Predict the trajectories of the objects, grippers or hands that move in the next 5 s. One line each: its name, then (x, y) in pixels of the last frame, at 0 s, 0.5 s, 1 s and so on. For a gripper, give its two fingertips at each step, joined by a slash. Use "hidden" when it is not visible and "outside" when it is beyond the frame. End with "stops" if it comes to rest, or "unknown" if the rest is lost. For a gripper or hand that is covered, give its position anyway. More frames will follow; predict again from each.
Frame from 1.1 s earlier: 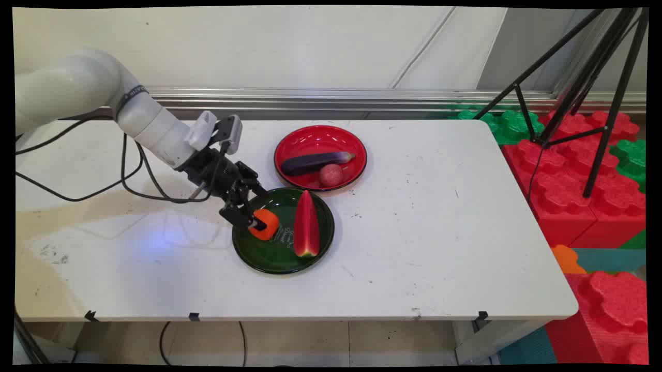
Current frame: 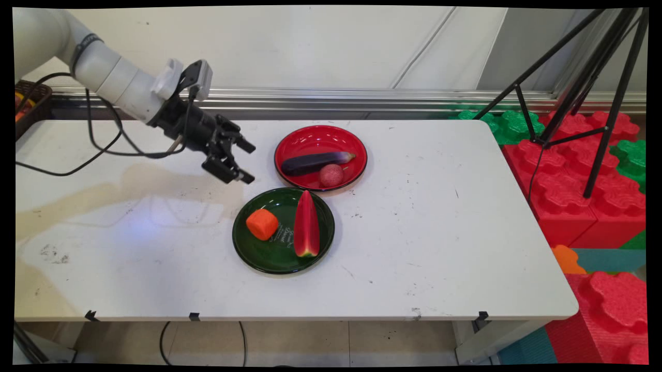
purple eggplant: (314, 161) (314, 161) (314, 161) (314, 161) (314, 161) (314, 160) (312, 152) (305, 141) (283, 139) (253, 147) (225, 161)
black robot gripper: (252, 180)/(253, 149) (271, 164)/(269, 136) (289, 161)/(286, 136) (296, 166)/(297, 143) (299, 166)/(300, 148) (302, 165)/(303, 151) (300, 158)/(300, 144) (289, 148)/(291, 135) (265, 146)/(267, 132) (233, 154)/(237, 139) (206, 167)/(210, 151)

